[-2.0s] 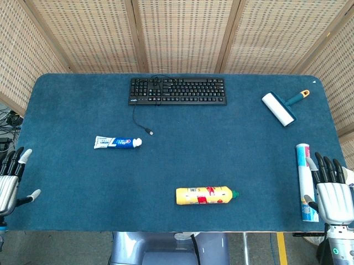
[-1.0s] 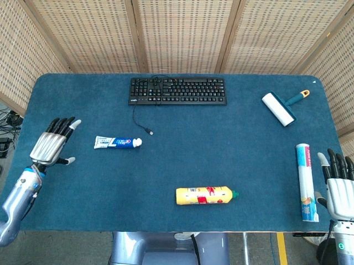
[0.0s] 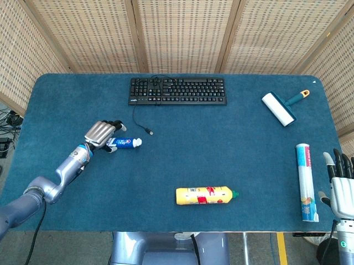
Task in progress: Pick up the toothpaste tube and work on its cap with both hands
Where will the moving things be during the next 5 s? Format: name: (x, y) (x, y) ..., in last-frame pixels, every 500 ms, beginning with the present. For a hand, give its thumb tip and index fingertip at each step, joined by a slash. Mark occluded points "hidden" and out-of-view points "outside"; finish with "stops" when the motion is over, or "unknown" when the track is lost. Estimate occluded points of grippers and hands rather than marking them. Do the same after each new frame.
blue and white toothpaste tube: (118, 142) (118, 142) (117, 144) (116, 144) (114, 142) (124, 134) (142, 130) (160, 131) (174, 134) (185, 137) (191, 137)
left robot hand: (116, 149)/(126, 130) (120, 151)/(127, 136) (120, 151)/(126, 138) (121, 149)/(124, 139) (121, 147)/(124, 137) (128, 139)/(131, 128) (148, 134)/(150, 122) (165, 136)/(167, 123) (179, 138)/(181, 127) (190, 141)/(192, 130) (198, 140)/(198, 130)
right robot hand: (319, 192)/(325, 153) (320, 192)/(325, 152) (319, 192)/(325, 153) (320, 192)/(325, 152) (318, 193)/(323, 153) (309, 187)/(311, 146) (262, 162)/(273, 125) (218, 135)/(221, 99) (187, 124)/(193, 92) (171, 125)/(179, 93) (163, 125)/(171, 95)

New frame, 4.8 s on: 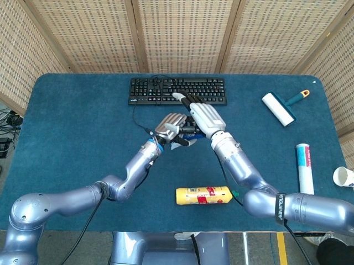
blue and white toothpaste tube: (190, 137) (193, 137) (194, 137) (195, 136) (196, 136) (195, 136) (195, 136) (175, 131) (138, 139) (133, 148) (132, 150)
left robot hand: (196, 140)/(196, 130) (201, 140)/(200, 129) (202, 139)/(201, 129) (202, 138)/(202, 128) (203, 138)/(202, 126) (204, 137)/(203, 124) (205, 135)/(203, 123) (182, 133)/(182, 121) (142, 144)/(147, 132) (135, 152)/(144, 138) (117, 146)/(119, 104)
right robot hand: (165, 125)/(173, 94) (161, 125)/(168, 96) (166, 124)/(174, 95) (173, 121)/(182, 94) (176, 117)/(186, 92) (177, 115)/(188, 88) (178, 114)/(189, 88) (205, 103)/(217, 76) (237, 118)/(251, 91) (254, 133)/(268, 104) (270, 146)/(287, 111)

